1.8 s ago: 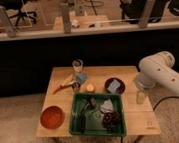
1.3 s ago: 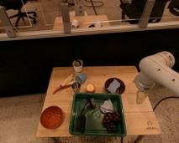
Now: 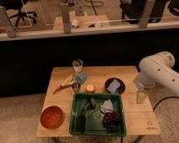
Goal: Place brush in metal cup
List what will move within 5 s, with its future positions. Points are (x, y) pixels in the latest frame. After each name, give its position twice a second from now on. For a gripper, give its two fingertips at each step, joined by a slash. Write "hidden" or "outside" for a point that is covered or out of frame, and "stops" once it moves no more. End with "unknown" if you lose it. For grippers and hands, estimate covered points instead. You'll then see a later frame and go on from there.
robot's right gripper: (138, 102)/(133, 82) (138, 103)/(133, 83) (128, 106)/(119, 87) (128, 106)/(119, 86) (128, 106)/(119, 87) (126, 109)/(113, 89) (118, 113)/(102, 94) (113, 116)/(96, 98) (110, 113)/(93, 96) (97, 109)/(81, 94) (96, 109)/(80, 95)

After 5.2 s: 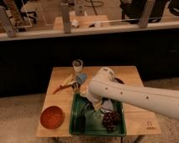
black-handled dish brush: (86, 114) (86, 114) (86, 114) (86, 114) (86, 114) (86, 115) (88, 116) (81, 109) (74, 104) (69, 98) (66, 99)
robot's right gripper: (96, 109)/(80, 95) (96, 109)/(80, 95) (96, 111)/(79, 99) (95, 114)/(77, 104) (95, 117)/(78, 107) (91, 115)/(83, 111) (88, 111)/(83, 108) (83, 103)/(78, 100) (72, 96)/(67, 93) (69, 94)/(64, 91) (66, 94)/(62, 92)

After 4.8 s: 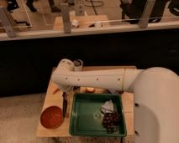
black-handled dish brush: (67, 99) (64, 98) (64, 96) (63, 94) (63, 92) (63, 90) (66, 90) (69, 90) (70, 90) (70, 91) (70, 93)
small metal cup: (76, 87) (76, 87) (78, 87) (79, 87) (79, 86) (79, 86) (79, 86) (80, 85) stops
robot's right gripper: (68, 94)/(63, 92) (64, 94)/(60, 92) (64, 92)/(60, 90) (64, 91)/(60, 88) (65, 88)/(61, 86) (66, 87)/(62, 84) (69, 87)/(66, 84) (73, 88)/(70, 85) (75, 89)/(71, 85) (77, 92)/(67, 81) (77, 93)/(66, 82)

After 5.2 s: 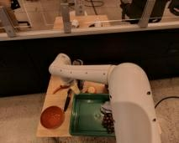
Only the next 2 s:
robot's right gripper: (77, 93)/(66, 82) (77, 93)/(66, 82) (77, 93)/(66, 82) (76, 93)/(65, 80) (77, 91)/(67, 76)

